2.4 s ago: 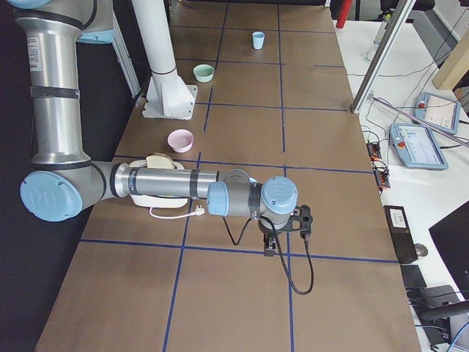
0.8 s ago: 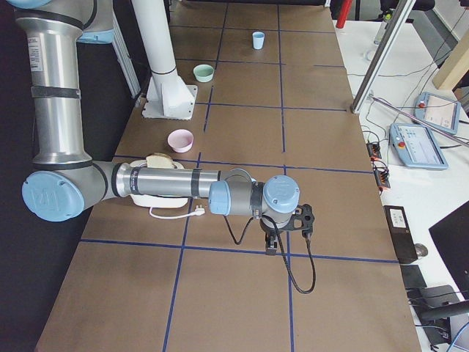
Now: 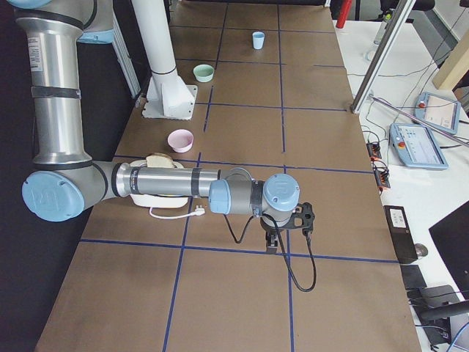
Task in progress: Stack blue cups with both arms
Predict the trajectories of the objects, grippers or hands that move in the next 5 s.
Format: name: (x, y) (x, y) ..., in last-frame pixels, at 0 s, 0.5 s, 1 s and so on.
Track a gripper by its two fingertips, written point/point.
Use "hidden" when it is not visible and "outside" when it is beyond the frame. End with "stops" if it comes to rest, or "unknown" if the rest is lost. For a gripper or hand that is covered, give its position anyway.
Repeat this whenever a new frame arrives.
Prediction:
light blue cup: (258, 40) (258, 40) (258, 40) (258, 40) (258, 40) (258, 40) (258, 40) (259, 40) (259, 40) (260, 35) (260, 58)
robot's left gripper: outside (266, 7)/(265, 12) (261, 20)/(260, 26) (259, 25)/(258, 30) (258, 27)/(257, 33) (257, 30)/(256, 36) (258, 33)/(257, 39) (258, 34)/(257, 40) (258, 38)/(258, 39) (258, 34)/(258, 34) (261, 40)/(261, 40)
robot's right gripper: (270, 220)/(270, 247) (270, 220)/(270, 246) (270, 219)/(270, 246) (270, 220)/(270, 246) (270, 220)/(270, 246) (270, 220)/(270, 247) (270, 221)/(270, 247) (271, 220)/(271, 246) (271, 219)/(271, 246) (276, 214)/(277, 241) (276, 215)/(276, 242)

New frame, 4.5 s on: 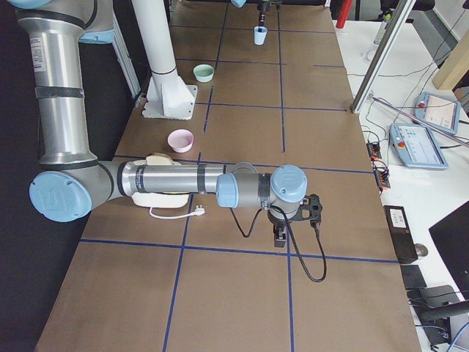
light blue cup: (260, 35) (260, 58) (259, 81) (257, 92) (255, 97) stops
robot's left gripper: (258, 33)/(258, 34) (260, 41)/(260, 41) (256, 74)/(256, 74) (253, 92)/(253, 92) (251, 93)/(251, 93) (251, 92)/(252, 95) (248, 80)/(251, 88) (244, 57)/(247, 64) (248, 35)/(250, 43) (253, 21)/(254, 29) (254, 18)/(255, 26)
robot's right gripper: (276, 214)/(277, 241) (276, 215)/(276, 242) (276, 212)/(277, 239) (277, 211)/(277, 237) (277, 210)/(278, 237) (278, 210)/(279, 236) (280, 208)/(281, 234) (282, 198)/(283, 224) (269, 183)/(269, 206) (258, 181)/(257, 202) (253, 185)/(251, 205)

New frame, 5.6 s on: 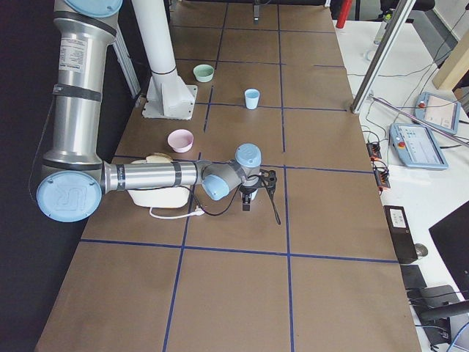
light blue cup: (248, 190) (249, 186) (249, 182) (254, 168) (261, 139) (265, 105) (262, 90) (256, 86) (250, 82) (251, 88) (252, 94)
robot's left gripper: (255, 18)/(255, 26) (254, 17)/(255, 26) (254, 17)/(255, 25) (255, 16)/(255, 25) (259, 10)/(257, 19) (268, 1)/(266, 10) outside/(271, 3) outside/(273, 1) stops
robot's right gripper: (248, 189)/(246, 208) (247, 194)/(247, 205) (248, 193)/(248, 193) (253, 169)/(253, 170) (267, 134)/(267, 135) (266, 101)/(265, 102) (251, 89)/(251, 89) (246, 86)/(246, 87) (249, 86)/(249, 87) (250, 89)/(250, 89) (251, 86)/(250, 91)

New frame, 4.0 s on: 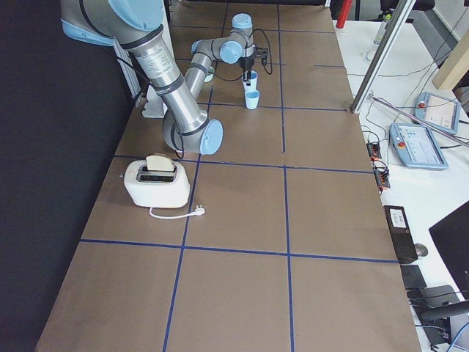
light blue cup: (250, 81) (251, 87) (252, 94) (252, 97) (252, 97) (252, 97) hidden hidden (252, 97) stops
robot's left gripper: outside/(273, 0) outside outside outside outside outside outside outside stops
robot's right gripper: (248, 86)/(248, 86) (250, 89)/(250, 89) (251, 87)/(250, 91) (253, 80)/(251, 92) (259, 83)/(257, 96) (264, 102)/(265, 116) (271, 137)/(275, 155) (272, 175)/(277, 197) (269, 192)/(271, 216) (266, 215)/(267, 241) (256, 231)/(257, 258)

